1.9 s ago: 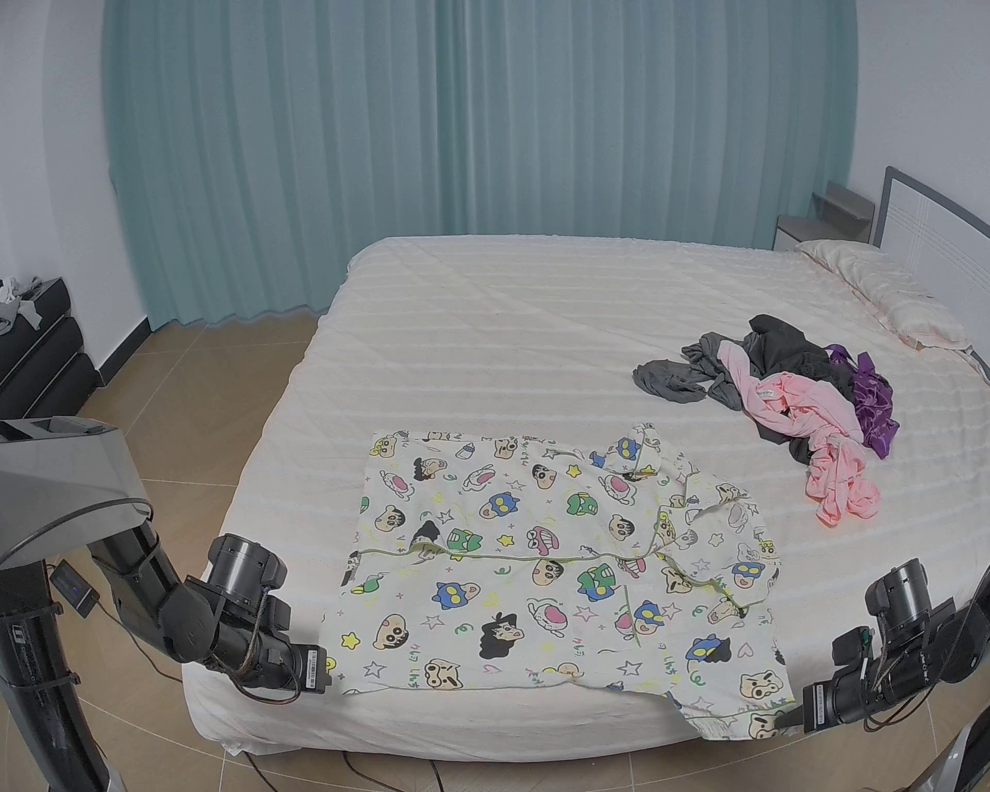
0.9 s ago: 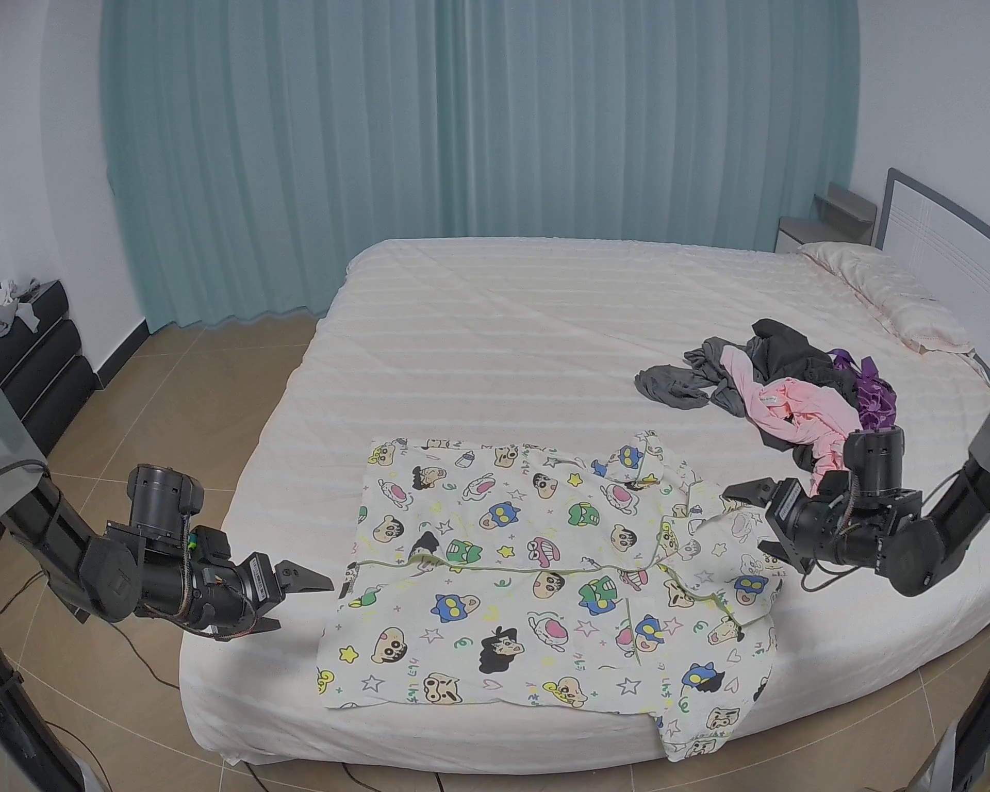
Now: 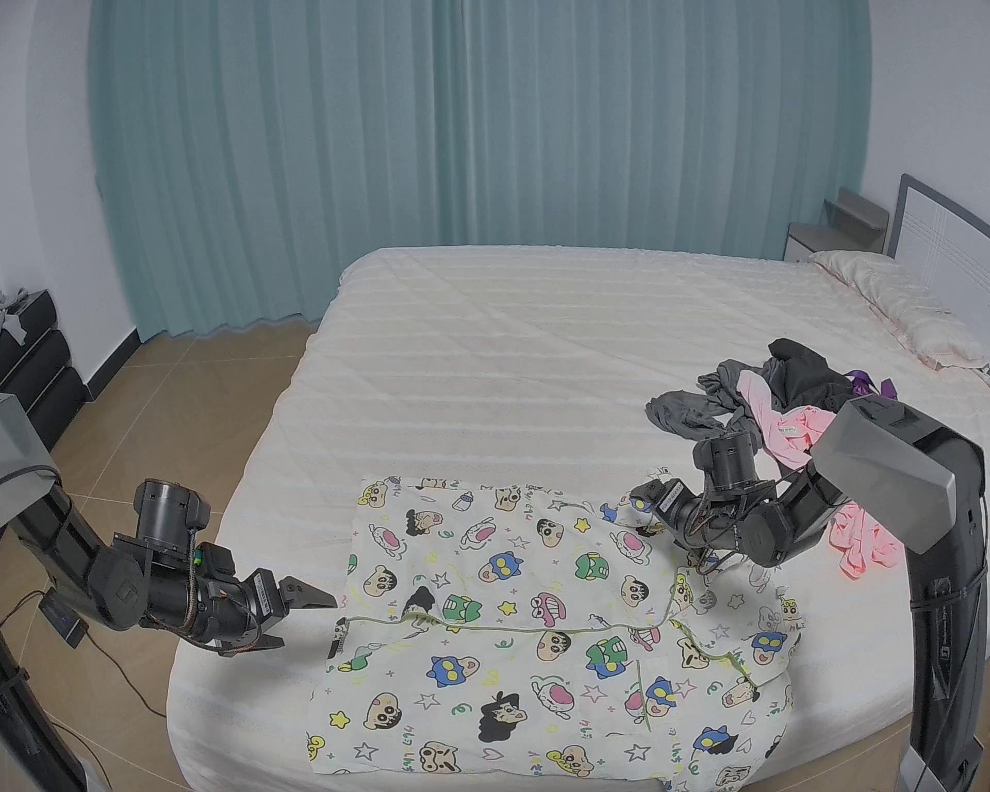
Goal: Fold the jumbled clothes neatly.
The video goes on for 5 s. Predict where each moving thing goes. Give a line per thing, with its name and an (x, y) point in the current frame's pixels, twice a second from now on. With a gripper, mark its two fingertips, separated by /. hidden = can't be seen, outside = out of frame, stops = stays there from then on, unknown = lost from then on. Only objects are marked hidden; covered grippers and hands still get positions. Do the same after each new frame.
robot's right gripper: (635, 496)/(676, 539) (627, 432)/(658, 481) (625, 395)/(654, 444) (635, 437)/(668, 485) (590, 417)/(619, 469) (620, 391)/(646, 442) (652, 447)/(694, 478) (653, 474)/(680, 488) (694, 472)/(696, 473) (706, 460)/(707, 461) (698, 443)/(736, 479)

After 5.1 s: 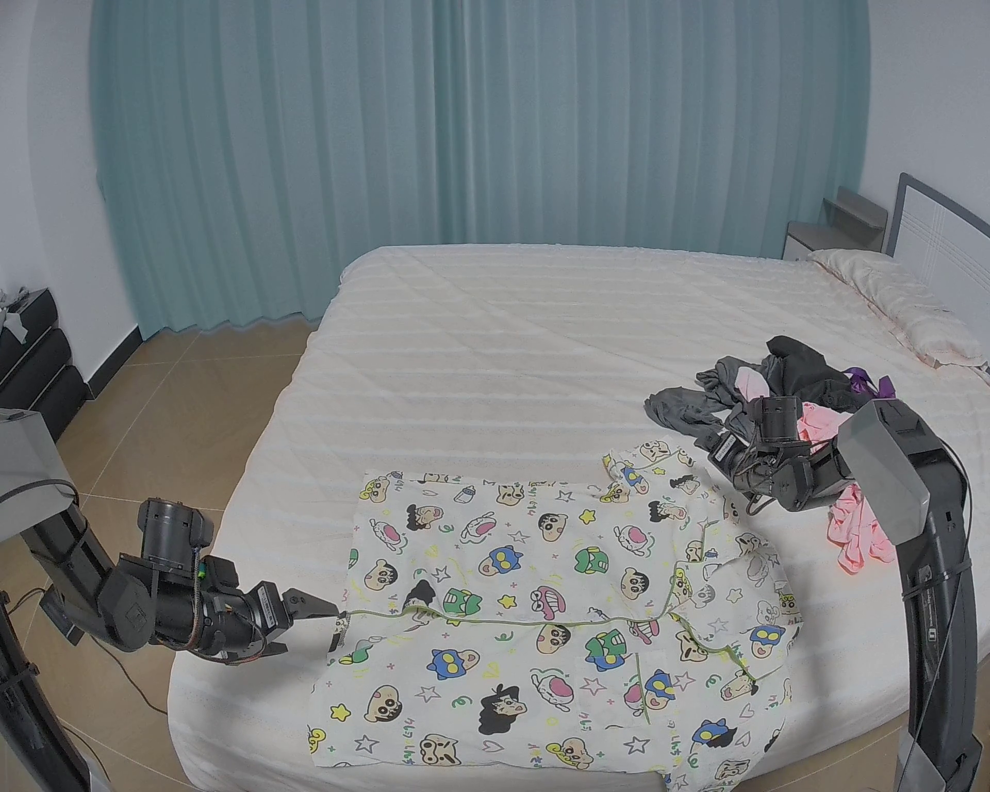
robot's left gripper: (287, 646)/(336, 611) (315, 590)/(367, 557) (343, 590)/(402, 572) (347, 596)/(406, 579) (357, 588)/(360, 587) (351, 591)/(360, 588) (307, 610)/(362, 585) (292, 633)/(345, 607) (296, 647)/(348, 621) stops
robot's right gripper: (700, 444)/(738, 482) (719, 471)/(755, 513) (720, 485)/(757, 528) (719, 484)/(756, 527) (719, 485)/(755, 529) (722, 494)/(758, 538) (738, 516)/(776, 558) (753, 566)/(801, 589) (756, 565)/(802, 586) (768, 578)/(779, 583) (794, 574)/(797, 575)

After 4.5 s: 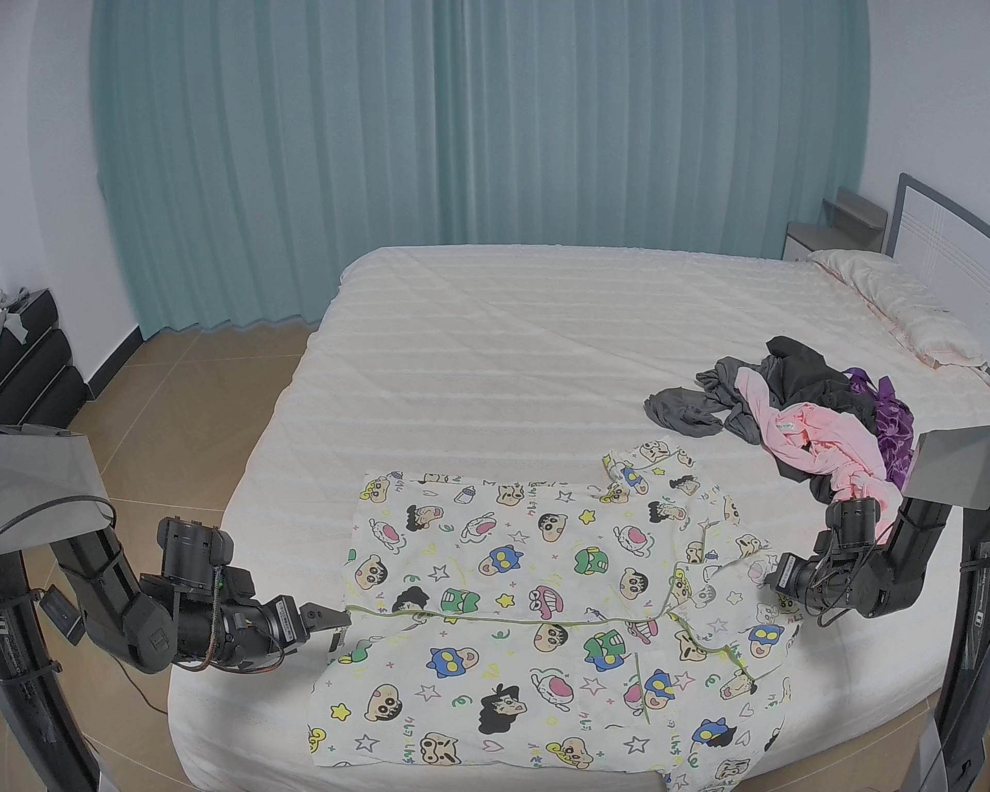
white cartoon-print pajama shirt: (565, 625) (566, 618) (567, 610) (568, 603) (564, 554) (563, 536) stops
robot's left gripper: (296, 648)/(348, 622) (296, 651)/(348, 625) (296, 653)/(348, 628) (301, 672)/(355, 649) (307, 683)/(363, 661) (319, 654)/(378, 621) (335, 658)/(396, 629) (360, 621)/(367, 618) (358, 598)/(360, 596) (351, 592)/(354, 590) (346, 591)/(348, 588)
robot's right gripper: (771, 579)/(778, 582) (795, 574)/(797, 575) (795, 566)/(813, 577) (800, 556)/(841, 584) (796, 561)/(836, 592) (772, 563)/(812, 596) (764, 558)/(804, 591) (760, 573)/(801, 605) (718, 608)/(768, 629) (719, 602)/(768, 620) (741, 586)/(743, 587)

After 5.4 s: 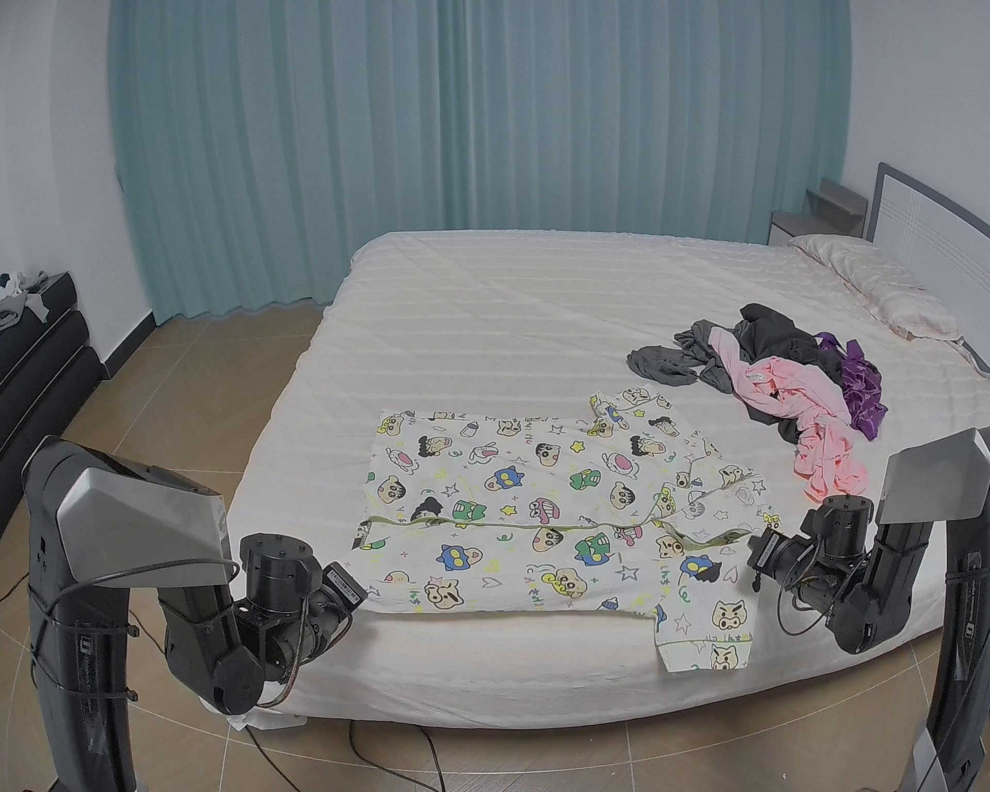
white cartoon-print pajama shirt: (563, 518) (563, 510) (565, 512) (565, 512) (565, 512) (565, 512) (563, 521) (561, 530) (559, 536) (557, 548) (556, 557)
robot's left gripper: (347, 584)/(349, 582) (354, 567)/(356, 565) (357, 573)/(360, 571) (358, 574)/(360, 572) (358, 575)/(360, 573) (357, 575)/(360, 573) (351, 590)/(354, 588) (334, 615)/(337, 614) (329, 632)/(332, 631) (330, 661)/(334, 661) (335, 674)/(339, 674)
robot's right gripper: (755, 535)/(758, 537) (731, 513)/(766, 532) (767, 542)/(808, 566) (727, 585)/(771, 595) (696, 616)/(743, 620) (725, 626)/(732, 626) (744, 632)/(746, 633) (755, 644)/(757, 644) (766, 667)/(768, 668) (779, 680)/(781, 680) (785, 688)/(787, 688)

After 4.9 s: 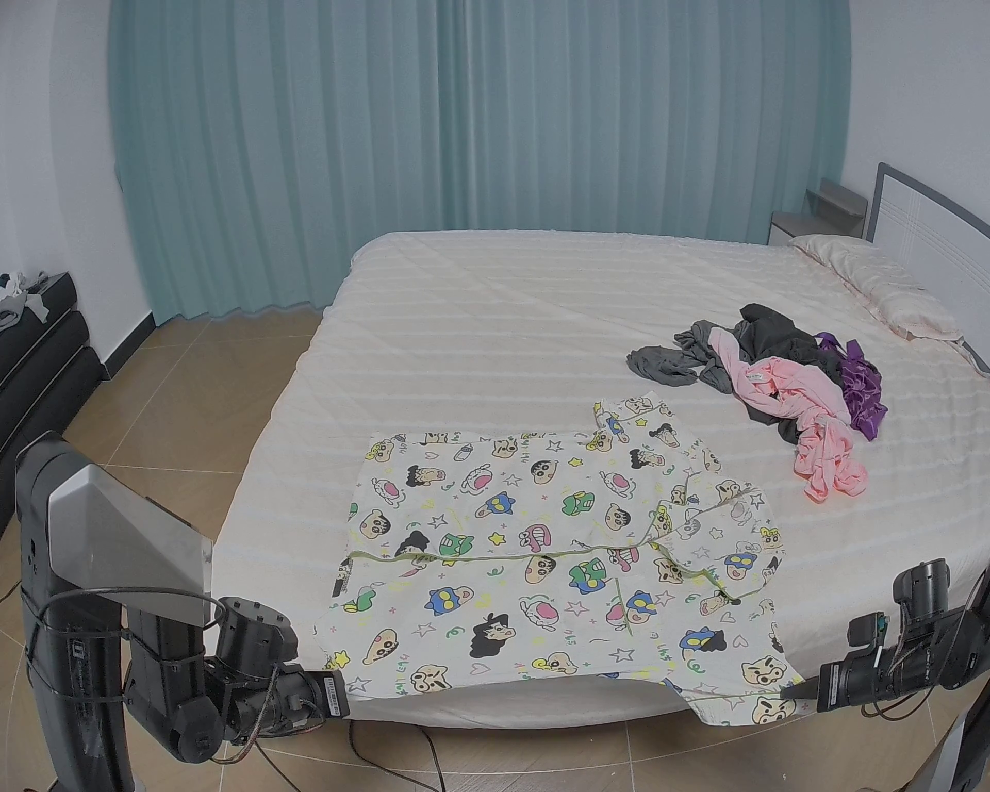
white cartoon-print pajama shirt: (555, 558) (556, 553) (557, 537) (557, 521) (556, 519) (557, 527) (554, 538) (551, 547) (553, 540) (553, 531) (552, 524)
robot's left gripper: (334, 681)/(337, 681) (352, 630)/(355, 629) (373, 570)/(376, 568) (353, 520)/(355, 517) (347, 543)/(349, 540) (327, 594)/(330, 591) (315, 647)/(319, 645) (315, 669)/(319, 667) (326, 628)/(330, 627) (345, 567)/(348, 565) (358, 538)/(361, 536)
robot's right gripper: (784, 692)/(786, 692) (786, 637)/(788, 637) (782, 577)/(784, 578) (770, 540)/(773, 542) (767, 536)/(769, 537) (779, 576)/(781, 578) (789, 593)/(791, 594) (795, 609)/(798, 610) (791, 585)/(794, 586) (773, 548)/(775, 549) (752, 526)/(754, 528)

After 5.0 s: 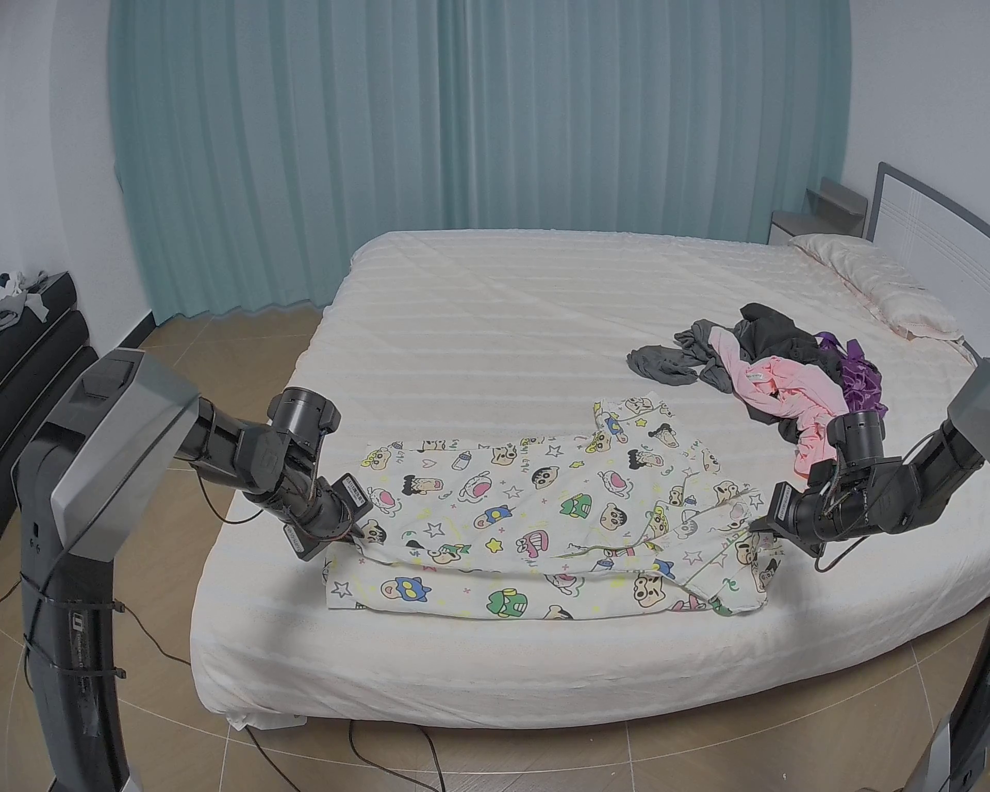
robot's left gripper: (358, 538)/(361, 536) (359, 530)/(361, 527) (343, 541)/(375, 508) (304, 559)/(339, 499) (283, 568)/(306, 501) stops
robot's right gripper: (752, 526)/(754, 528) (747, 522)/(749, 524) (729, 504)/(761, 540) (730, 470)/(758, 527) (703, 497)/(734, 551) (699, 520)/(733, 569) (706, 528)/(723, 550) (719, 532)/(720, 534) (734, 508)/(735, 510) (728, 502)/(730, 504) (727, 514)/(730, 516)

